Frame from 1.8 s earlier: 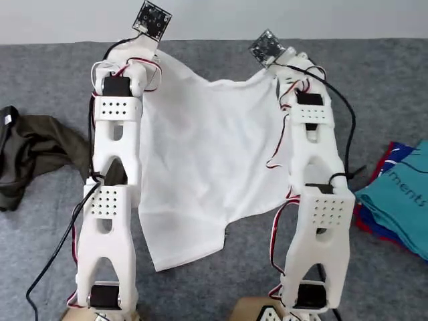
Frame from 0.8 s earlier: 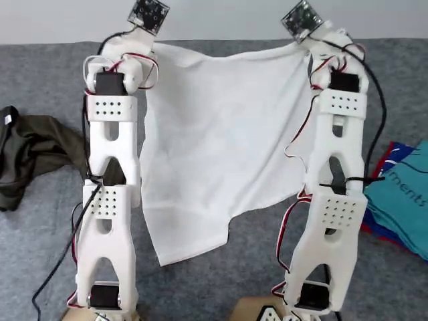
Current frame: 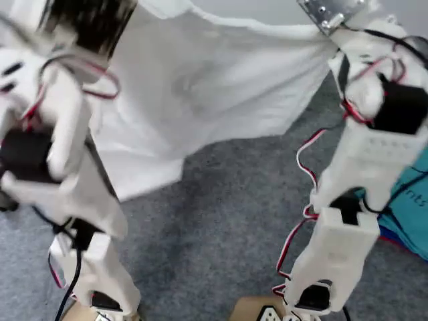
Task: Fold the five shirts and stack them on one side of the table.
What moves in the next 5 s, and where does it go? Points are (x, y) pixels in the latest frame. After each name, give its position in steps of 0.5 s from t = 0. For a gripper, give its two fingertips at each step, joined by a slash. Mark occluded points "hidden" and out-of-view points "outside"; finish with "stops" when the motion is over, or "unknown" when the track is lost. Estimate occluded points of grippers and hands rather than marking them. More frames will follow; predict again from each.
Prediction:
white printed T-shirt: (194, 90) (202, 128) (193, 194) (193, 178) (204, 165) (203, 155) (203, 145) (196, 147) (189, 158) stops
left gripper: (77, 0)/(67, 0) (28, 31)/(15, 23) (12, 109)/(10, 95) (67, 55)/(59, 33) (102, 45)/(94, 35) (102, 43)/(94, 34) (103, 40)/(95, 33) (96, 38)/(88, 32) (95, 43)/(87, 36) (98, 48)/(92, 43) (108, 57)/(101, 53)
right gripper: (364, 30)/(374, 23) (402, 50)/(416, 35) (398, 124)/(415, 104) (356, 131)/(365, 119) (331, 103)/(340, 95) (322, 84)/(330, 76) (312, 65)/(321, 58) (305, 47)/(313, 40) (301, 51)/(308, 45) (264, 74)/(282, 66) (251, 93)/(270, 87)

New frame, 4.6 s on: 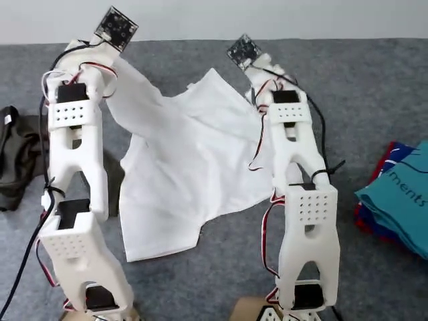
left gripper: (99, 49)/(92, 44) (109, 58)/(103, 54) stops
right gripper: (255, 79)/(276, 71) (251, 97)/(269, 92) (268, 113)/(277, 111) (279, 106)/(294, 102) (253, 105)/(272, 99) (254, 125)/(267, 121) (259, 108)/(275, 103) (258, 109)/(275, 103) (265, 118)/(280, 113) (262, 121)/(272, 117) (257, 122)/(263, 120)

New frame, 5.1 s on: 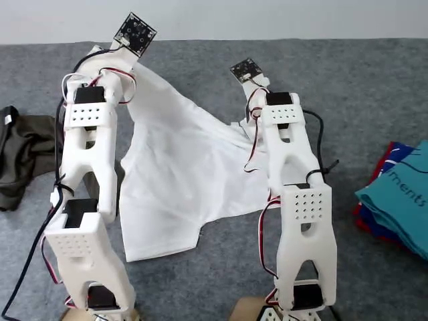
white printed T-shirt: (191, 164) (193, 156) (196, 143) (198, 138) (201, 154) (202, 169) (202, 169) (207, 140) (76, 164) (56, 173) (109, 171)
left gripper: (110, 58)/(104, 54) (107, 44)/(100, 39) (98, 25)/(91, 18) (98, 28)/(90, 21) (122, 82)/(117, 78) (129, 136)/(124, 133) (122, 150)/(118, 146) (84, 60)/(75, 54) (24, 74)/(21, 65) (16, 77)/(13, 69) (43, 74)/(35, 66)
right gripper: (257, 122)/(262, 120) (260, 99)/(265, 97) (282, 73)/(287, 70) (297, 53)/(303, 49) (299, 78)/(304, 75) (313, 104)/(318, 103) (316, 104)/(321, 103) (348, 47)/(356, 41) (405, 73)/(407, 63) (388, 94)/(395, 84) (324, 111)/(342, 103)

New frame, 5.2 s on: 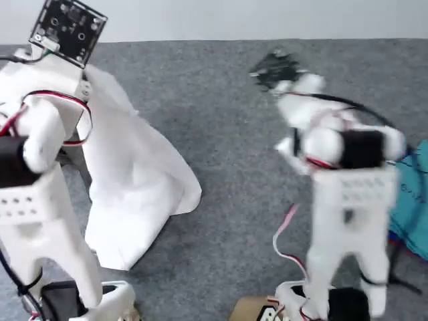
white printed T-shirt: (130, 171) (130, 182) (129, 186) (128, 186) (128, 186) (128, 186) (128, 185) (127, 186) (126, 187) (128, 169) (148, 146)
left gripper: (53, 72)/(44, 66) (38, 119)/(31, 116) (22, 135)/(15, 133) (20, 136)/(13, 134) (21, 136)/(15, 134) (23, 135)/(17, 133) (27, 134)/(20, 132) (21, 136)/(14, 134) (17, 138)/(10, 136) (21, 100)/(12, 96) (13, 50)/(8, 42)
right gripper: (298, 118)/(321, 111) (224, 125)/(247, 110) (180, 144)/(197, 125) (170, 150)/(183, 132) (167, 152)/(177, 136) (162, 153)/(170, 139) (151, 150)/(160, 136) (150, 157)/(155, 148) (154, 158)/(157, 154) (193, 120)/(197, 114) (267, 91)/(274, 81)

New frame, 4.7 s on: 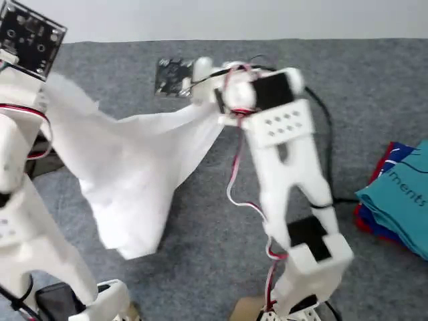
white printed T-shirt: (128, 157) (161, 138) (181, 138) (194, 150) (203, 166) (196, 191) (196, 163) (203, 140) (207, 140) (210, 131) (210, 122)
left gripper: (23, 75)/(13, 70) (7, 33)/(4, 24) (2, 29)/(0, 18) (4, 50)/(0, 40) (6, 72)/(0, 62) (3, 98)/(0, 87) (44, 57)/(35, 42) (93, 33)/(82, 20) (107, 48)/(100, 38) (106, 43)/(99, 34) (107, 26)/(99, 16)
right gripper: (211, 100)/(215, 94) (304, 85)/(313, 73) (360, 91)/(371, 77) (393, 112)/(402, 98) (417, 129)/(427, 115) (412, 134)/(425, 118) (391, 105)/(402, 91) (346, 91)/(354, 81) (322, 83)/(328, 74) (314, 58)/(320, 50) (311, 39)/(317, 31)

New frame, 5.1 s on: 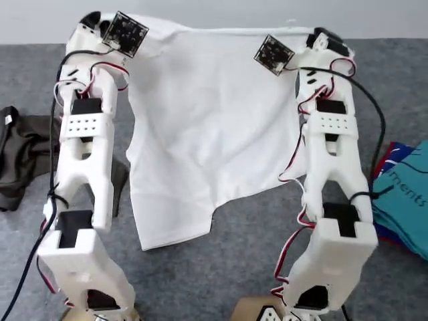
white printed T-shirt: (209, 120) (209, 128) (208, 145) (207, 162) (209, 165) (210, 169) stops
left gripper: (107, 22)/(100, 13) (110, 31)/(102, 25) (114, 84)/(107, 80) (118, 137)/(113, 134) (127, 178)/(123, 180) (136, 218)/(134, 227) (137, 216)/(133, 224) (135, 186)/(126, 188) (132, 155)/(118, 152) (148, 141)/(130, 135) (156, 146)/(145, 142)
right gripper: (311, 35)/(317, 28) (310, 47)/(317, 41) (306, 83)/(311, 78) (301, 119)/(306, 116) (304, 127)/(308, 124) (307, 135)/(311, 132) (301, 132)/(309, 128) (291, 122)/(305, 115) (280, 111)/(300, 103) (275, 111)/(296, 102) (274, 116)/(293, 110)

